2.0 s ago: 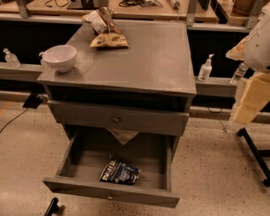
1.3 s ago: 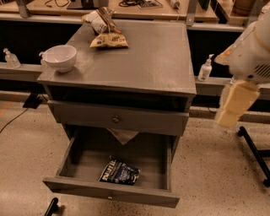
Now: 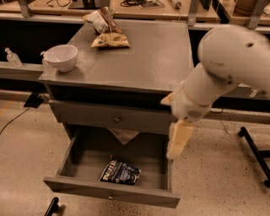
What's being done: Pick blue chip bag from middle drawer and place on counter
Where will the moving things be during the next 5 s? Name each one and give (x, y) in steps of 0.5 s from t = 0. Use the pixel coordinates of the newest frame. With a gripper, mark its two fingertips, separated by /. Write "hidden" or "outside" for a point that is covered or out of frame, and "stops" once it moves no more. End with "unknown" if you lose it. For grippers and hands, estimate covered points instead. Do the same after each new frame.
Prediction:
robot gripper: (161, 102)/(170, 157) (151, 117)/(158, 173) (142, 132)/(146, 188) (138, 139)/(139, 193) (146, 128)/(141, 178) (150, 125)/(144, 169) (150, 129)/(145, 171) (148, 146)/(144, 177) (145, 160)/(141, 184) (140, 162)/(137, 184) (135, 163)/(133, 180)

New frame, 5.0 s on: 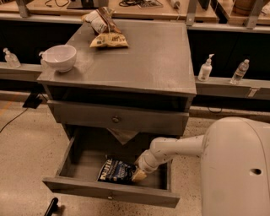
blue chip bag: (117, 170) (113, 169) (111, 169) (112, 170) (112, 170) (112, 170) (111, 170) (108, 169) (105, 166) (105, 159) (111, 142)
robot gripper: (135, 163)/(133, 180) (129, 162)/(128, 177) (127, 163)/(126, 174) (129, 154)/(129, 181) (131, 151)/(130, 184) (130, 152)/(128, 184) (126, 156)/(125, 184) (118, 162)/(118, 181) (115, 159)/(115, 175) (116, 152)/(116, 165) (121, 135)/(123, 149)

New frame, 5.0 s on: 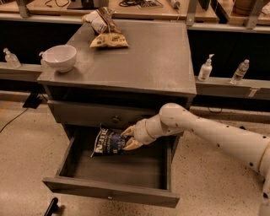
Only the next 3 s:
blue chip bag: (111, 142) (109, 130) (108, 112) (112, 89) (124, 62) (133, 59) (142, 56)
robot gripper: (121, 135)/(123, 149) (118, 120)/(122, 135) (116, 100)/(123, 116) (119, 76)/(126, 93) (130, 49)/(134, 67) (139, 47)/(142, 64) (148, 46)/(150, 60)

